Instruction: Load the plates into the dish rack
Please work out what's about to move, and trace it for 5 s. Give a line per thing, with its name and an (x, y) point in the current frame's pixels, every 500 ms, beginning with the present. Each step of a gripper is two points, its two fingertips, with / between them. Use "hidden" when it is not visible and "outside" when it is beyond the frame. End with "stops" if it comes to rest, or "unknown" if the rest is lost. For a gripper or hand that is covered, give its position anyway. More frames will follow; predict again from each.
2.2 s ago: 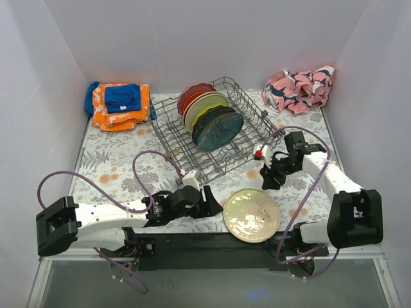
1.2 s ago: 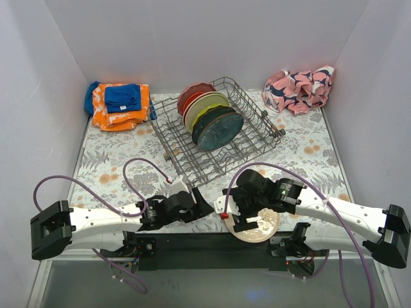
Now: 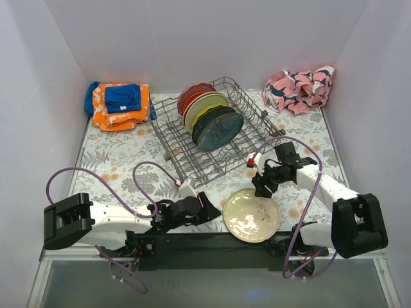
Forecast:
cream and green plate with leaf sprig: (252, 215) (251, 216) (248, 220) (245, 222) (245, 222) (245, 222) (246, 222) (251, 217) (252, 214) (254, 212) (257, 212)
robot's left gripper: (212, 215)/(220, 212) (210, 216)/(218, 214) (208, 216)/(216, 214) (211, 215)/(219, 212) (214, 214)/(222, 212) (211, 219)/(219, 218) (215, 219)/(221, 219) (222, 216)/(224, 216) (224, 211)/(225, 211) (227, 206)/(229, 206) (230, 204)/(232, 204)
robot's right gripper: (255, 195)/(259, 185) (256, 192)/(257, 189) (252, 192)/(252, 192) (248, 195)/(250, 189) (250, 203)/(251, 193) (246, 199)/(246, 187) (253, 204)/(254, 193) (253, 203)/(254, 193) (250, 203)/(251, 191) (247, 204)/(246, 188) (251, 196)/(245, 180)

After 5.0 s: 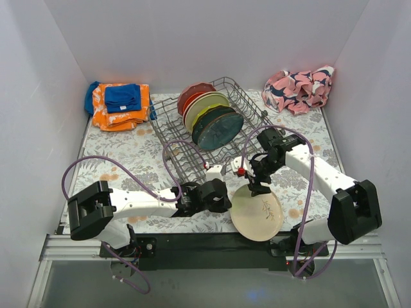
cream and green plate with leaf sprig: (257, 212) (256, 212) (258, 212) (260, 213) (261, 218) (260, 218) (259, 219) (258, 219) (256, 219) (246, 218) (231, 201)
robot's left gripper: (230, 204)/(232, 205) (231, 203)/(233, 203) (233, 201)/(235, 201) (235, 200)/(237, 200) (234, 204)/(235, 204) (230, 203)/(238, 205) (220, 209)/(231, 211) (232, 214)/(241, 217) (242, 215)/(244, 216) (228, 213)/(230, 214) (219, 194)/(221, 195)
robot's right gripper: (251, 196)/(245, 180) (250, 197)/(242, 184) (252, 195)/(246, 184) (253, 199)/(247, 190) (252, 200)/(249, 195) (250, 200)/(248, 196) (249, 200)/(247, 196) (248, 200)/(245, 196) (247, 199)/(245, 196) (243, 174)/(240, 162) (263, 134)/(268, 123)

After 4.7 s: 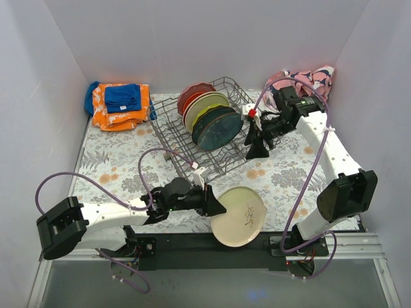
cream and green plate with leaf sprig: (238, 217) (227, 186) (216, 140) (217, 127) (218, 127) (218, 126) (220, 126) stops
robot's left gripper: (225, 209)/(227, 210) (215, 178)/(217, 179) (208, 125)/(211, 126) (213, 111)/(215, 113) (216, 112)/(218, 114) (217, 110)/(220, 113) (221, 116)/(223, 118) (225, 116)/(227, 119) (226, 116)/(228, 119) (223, 114)/(225, 116) (222, 113)/(225, 116)
robot's right gripper: (245, 158)/(244, 145) (280, 131)/(288, 122) (271, 157)/(279, 149) stops

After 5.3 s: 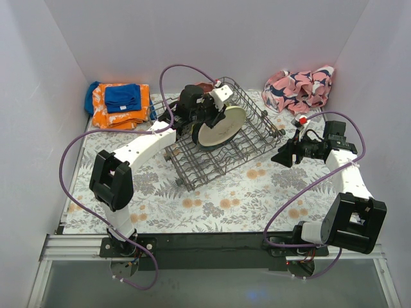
cream and green plate with leaf sprig: (222, 126) (221, 126) (220, 126) (217, 127) (215, 129) (213, 129) (212, 133) (216, 140) (217, 137) (218, 141) (220, 140)
robot's left gripper: (222, 113)/(224, 115) (222, 112)/(224, 115) (221, 113)/(223, 116) (217, 113)/(219, 116) (215, 116)/(217, 119) (213, 116)/(215, 119) (211, 120)/(213, 123) (216, 127)/(218, 130) (217, 125)/(219, 128) (219, 129)/(221, 132) (221, 127)/(223, 130)
robot's right gripper: (271, 158)/(278, 150) (271, 158)/(277, 150) (264, 147)/(268, 140) (252, 130)/(253, 129) (243, 120)/(243, 120) (236, 122)/(236, 122) (233, 123)/(233, 123) (233, 124)/(233, 124) (234, 123)/(234, 123) (236, 121)/(236, 121) (239, 118)/(240, 118)

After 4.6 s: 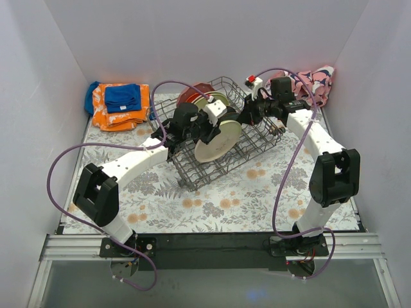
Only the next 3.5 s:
robot's left gripper: (219, 129)/(221, 131) (221, 127)/(224, 129) (224, 129)/(226, 131) (224, 121)/(230, 127) (223, 114)/(231, 122) (197, 103)/(214, 113) (140, 140)/(161, 139) (131, 148)/(153, 146)
robot's right gripper: (236, 120)/(236, 120) (241, 118)/(242, 117) (245, 118)/(248, 116) (247, 117)/(252, 115) (249, 118)/(255, 114) (262, 126)/(278, 113) (300, 131)/(326, 131) (315, 131)/(343, 135)

